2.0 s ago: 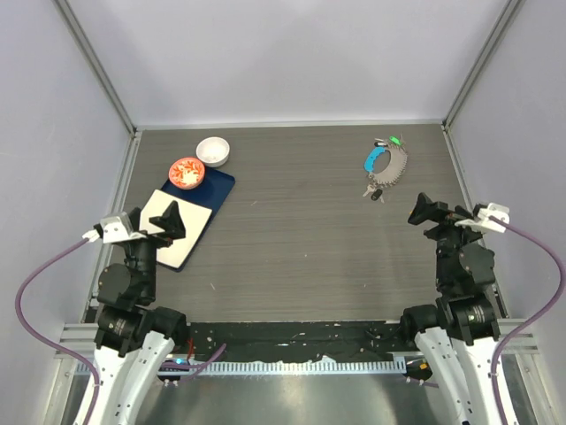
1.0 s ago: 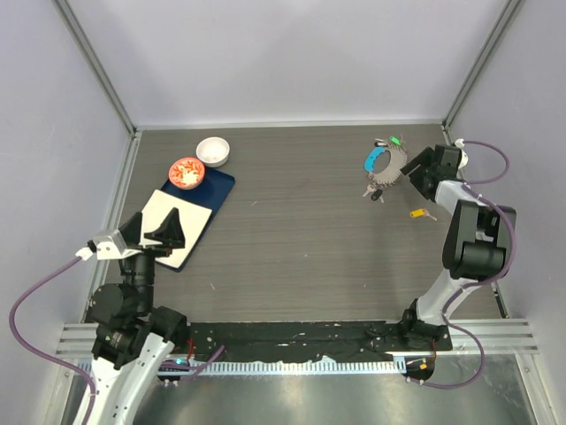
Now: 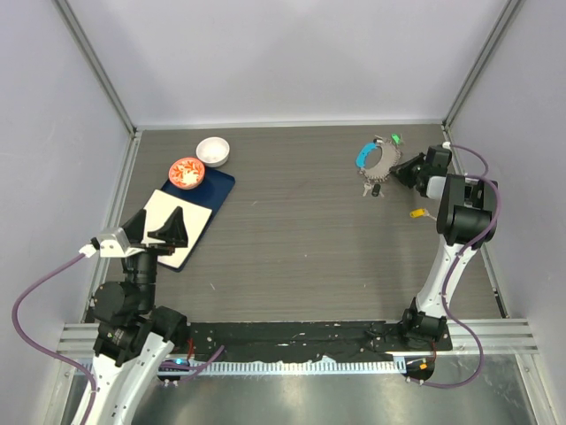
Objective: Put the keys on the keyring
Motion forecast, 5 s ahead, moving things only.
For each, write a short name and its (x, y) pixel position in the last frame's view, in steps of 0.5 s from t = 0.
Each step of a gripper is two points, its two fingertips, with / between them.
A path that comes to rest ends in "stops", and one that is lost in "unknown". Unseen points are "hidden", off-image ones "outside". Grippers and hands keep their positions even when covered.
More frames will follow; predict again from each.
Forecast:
large keyring with blue handle: (378, 162) (329, 192) (291, 240) (302, 234) (299, 232) (290, 233) stops
robot's left gripper: (145, 208)/(179, 205) (146, 208)/(180, 206) (149, 207)/(183, 206) (151, 207)/(185, 206) (152, 207)/(186, 206) (151, 207)/(185, 207) (148, 211)/(181, 203) (164, 217)/(197, 210) stops
robot's right gripper: (391, 171)/(391, 171) (345, 199)/(345, 199) (312, 240)/(312, 240) (320, 239)/(335, 245) (296, 260)/(312, 262) (280, 232)/(299, 226) (305, 228)/(321, 221) (303, 246)/(308, 240) (306, 251)/(309, 245) stops

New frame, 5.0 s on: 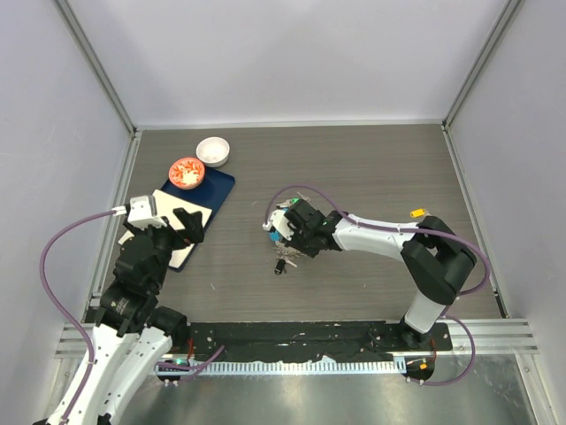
large keyring with blue handle: (290, 232) (290, 231) (290, 229) (293, 241) (284, 253) (281, 257) (281, 262) stops
robot's left gripper: (166, 217)/(199, 211) (168, 217)/(201, 211) (180, 210)/(212, 211) (230, 195)/(254, 211) (261, 206)/(274, 229) (272, 227)/(276, 246) (276, 239)/(277, 245) (279, 243)/(279, 248) stops
robot's right gripper: (305, 251)/(307, 246) (306, 248)/(306, 248) (301, 227)/(301, 226) (296, 222)/(296, 221) (290, 232)/(290, 232) (286, 242)/(286, 241) (284, 246)/(284, 246) (283, 247)/(283, 247) (282, 248)/(282, 248) (281, 251)/(283, 245) (293, 233)/(313, 208)

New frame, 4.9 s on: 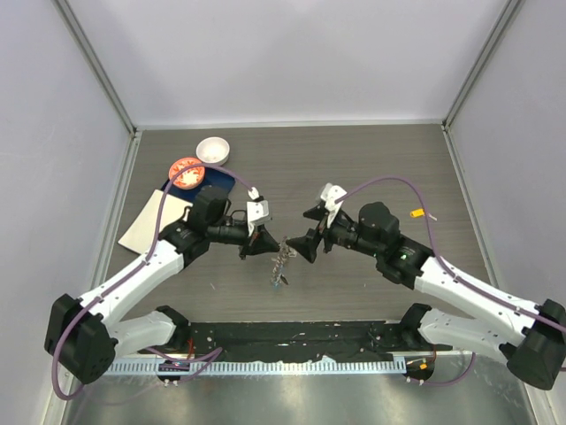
large keyring with blue handle: (281, 263) (275, 260) (265, 259) (261, 258) (259, 257) (259, 257) (259, 257) (260, 257) (260, 258) (271, 263) (283, 265)
key with yellow tag: (423, 213) hidden hidden (423, 213) (423, 213) (423, 213) (422, 213) (390, 200) (357, 186) (319, 227) (308, 249)
robot's left gripper: (279, 248)/(279, 248) (272, 244)/(272, 245) (259, 242)/(259, 242) (254, 241)/(255, 241) (253, 241)/(254, 241) (253, 241)/(253, 241) (253, 241)/(253, 241) (253, 241)/(253, 241) (254, 242)/(254, 242) (265, 248)/(265, 248) (278, 246)/(278, 246)
robot's right gripper: (288, 240)/(304, 214) (351, 197)/(381, 194) (411, 203)/(432, 212) (423, 213)/(429, 216) (424, 209)/(427, 210) (424, 210)/(427, 212) (426, 209)/(427, 210) (422, 207)/(422, 207) (361, 195)/(361, 195) (322, 224)/(322, 224) (310, 245)/(310, 245)

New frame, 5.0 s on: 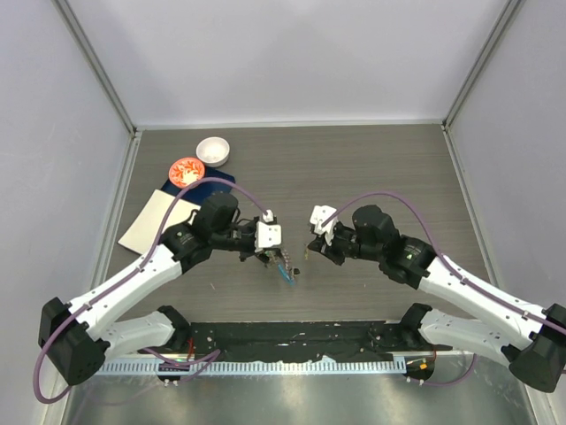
key with yellow tag: (307, 251) (301, 256) (296, 260) stops
robot's right gripper: (309, 246)/(309, 246) (301, 252)/(301, 252) (298, 258)/(298, 258) stops

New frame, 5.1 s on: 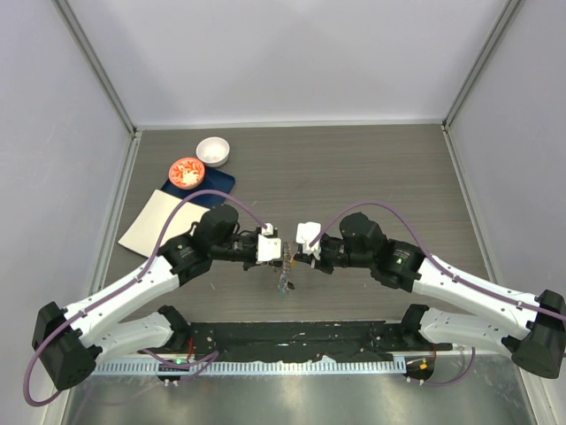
large keyring with blue handle: (285, 268) (285, 268) (285, 270) (286, 273) (286, 274) (287, 276) (282, 274) (259, 264) (245, 255) stops
key with yellow tag: (293, 260) (293, 260) (293, 263) (293, 267) (292, 269) (291, 266) (297, 260) (308, 254) (316, 248) (315, 245) (312, 244)
robot's left gripper: (283, 255)/(283, 256) (284, 256)/(284, 256) (284, 260)/(284, 260) (283, 262)/(283, 263) (284, 263)/(284, 264) (285, 267)/(285, 267) (280, 260)/(280, 260) (254, 241)/(254, 241) (232, 234)/(232, 234) stops
robot's right gripper: (295, 257)/(295, 257) (295, 257)/(295, 257) (295, 260)/(295, 260) (294, 263)/(294, 263) (294, 265)/(294, 265) (291, 265)/(291, 265) (296, 256)/(296, 256) (311, 254)/(312, 254) (329, 252)/(329, 252) (311, 242)/(311, 242) (304, 243)/(304, 241)

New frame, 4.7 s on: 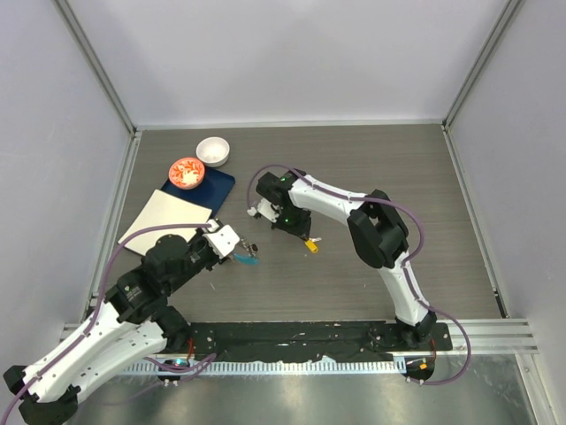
robot's right gripper: (307, 240)/(307, 240) (300, 244)/(302, 238) (301, 239)/(307, 225) (309, 253)/(317, 242) (302, 245)/(308, 237) (302, 246)/(307, 239) (301, 244)/(306, 237) (303, 239)/(304, 238) (307, 236)/(307, 236) stops

